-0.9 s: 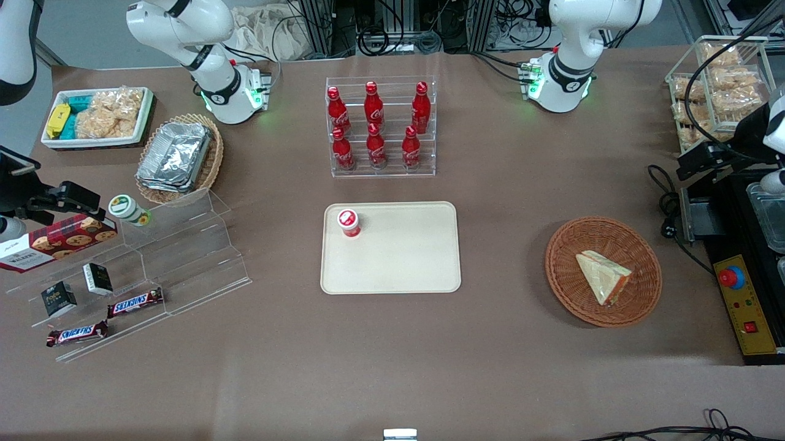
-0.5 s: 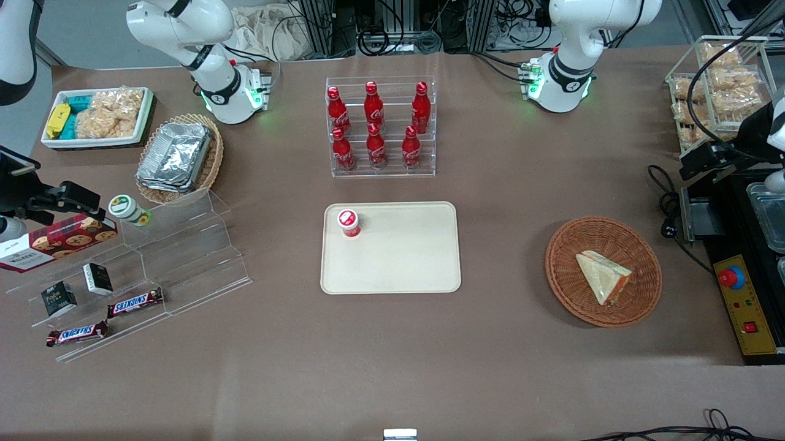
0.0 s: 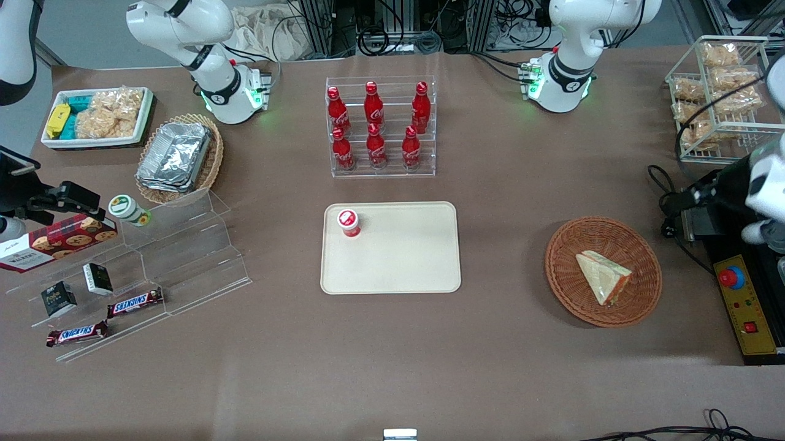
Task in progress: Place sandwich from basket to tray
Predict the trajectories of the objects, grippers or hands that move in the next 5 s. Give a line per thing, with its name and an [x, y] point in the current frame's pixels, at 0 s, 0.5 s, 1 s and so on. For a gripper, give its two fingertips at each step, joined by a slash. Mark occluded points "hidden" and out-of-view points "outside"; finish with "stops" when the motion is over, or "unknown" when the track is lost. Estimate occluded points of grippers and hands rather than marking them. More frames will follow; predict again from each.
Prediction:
wrapped triangular sandwich: [602, 276] [602, 276] [602, 276] [607, 274] [613, 272] [604, 243] [585, 197] [566, 152] hidden hidden hidden
gripper: [670, 216]/[712, 206] [626, 268]/[659, 258] [607, 286]/[636, 275] [605, 289]/[621, 282] [617, 289]/[622, 287] [653, 250]/[659, 248] [663, 182]/[671, 181] [579, 155]/[587, 153] [486, 197]/[492, 195] [444, 239]/[450, 237] [435, 249]/[440, 247]

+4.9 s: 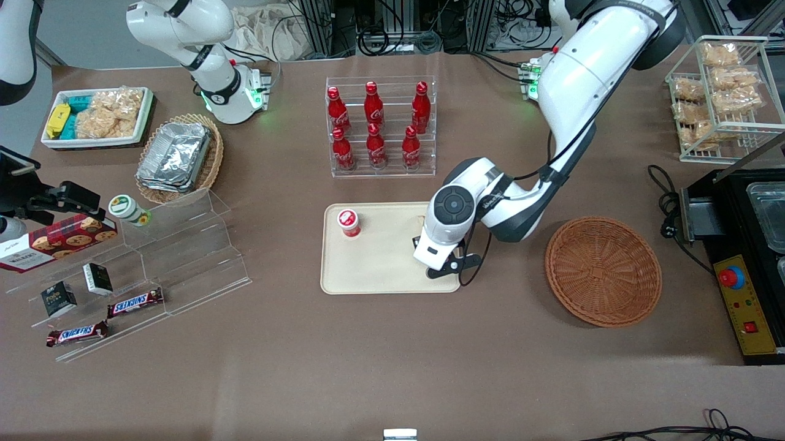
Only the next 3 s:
gripper: [435, 248]/[440, 246] [428, 255]/[445, 250] [455, 262]/[489, 243] [534, 245]/[572, 222] [606, 239]/[650, 224] [672, 208]/[722, 200] [678, 187]/[726, 180]

